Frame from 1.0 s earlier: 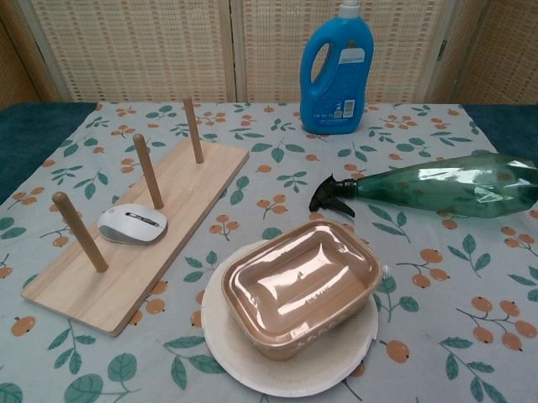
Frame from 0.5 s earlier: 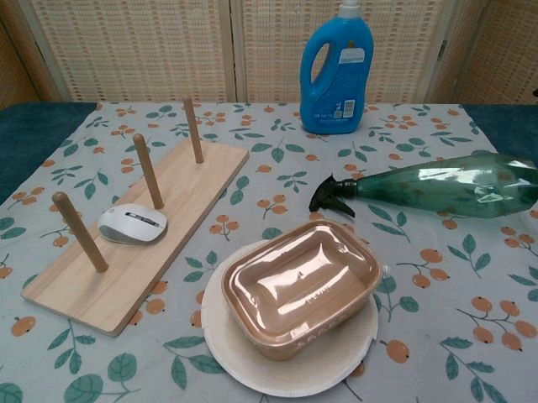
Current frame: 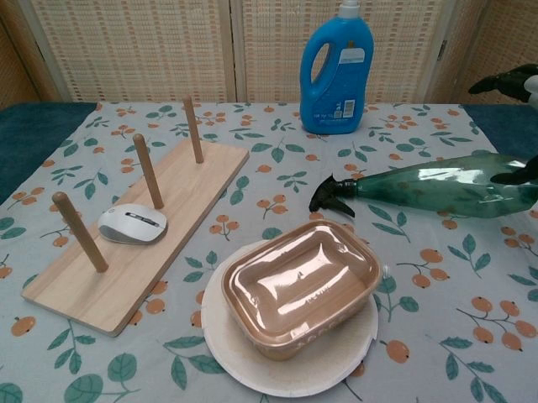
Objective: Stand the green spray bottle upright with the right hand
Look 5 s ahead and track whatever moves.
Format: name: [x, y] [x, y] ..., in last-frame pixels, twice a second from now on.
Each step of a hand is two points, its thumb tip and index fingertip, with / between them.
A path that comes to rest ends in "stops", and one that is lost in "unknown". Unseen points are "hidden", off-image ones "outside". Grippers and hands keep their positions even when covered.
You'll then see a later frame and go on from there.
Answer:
green spray bottle: [442, 187] [437, 184] [439, 182] [440, 181] [440, 181] [434, 176] [406, 122] [421, 76] [431, 94] [429, 107] [426, 114]
right robot hand: [493, 179]/[470, 91] [417, 179]/[399, 107] [398, 188]/[387, 137] [387, 196]/[379, 153] [384, 203]/[382, 168] [379, 193]/[383, 161] [365, 123]/[372, 89] [391, 55]/[405, 19] [419, 64]/[447, 17] [423, 73]/[449, 34] [425, 77]/[451, 47]

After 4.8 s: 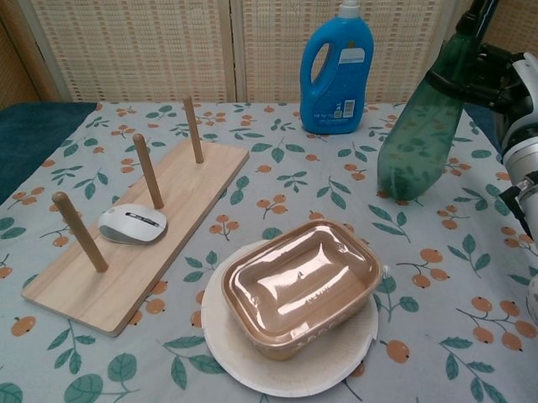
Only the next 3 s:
green spray bottle: [429, 112] [421, 118] [414, 119] [406, 118] [395, 116] stops
right robot hand: [427, 75]/[449, 44] [421, 81]/[453, 52] [412, 81]/[442, 50] [399, 92]/[429, 54] [387, 111]/[420, 58] [395, 114]/[423, 44] [477, 145]/[480, 52]

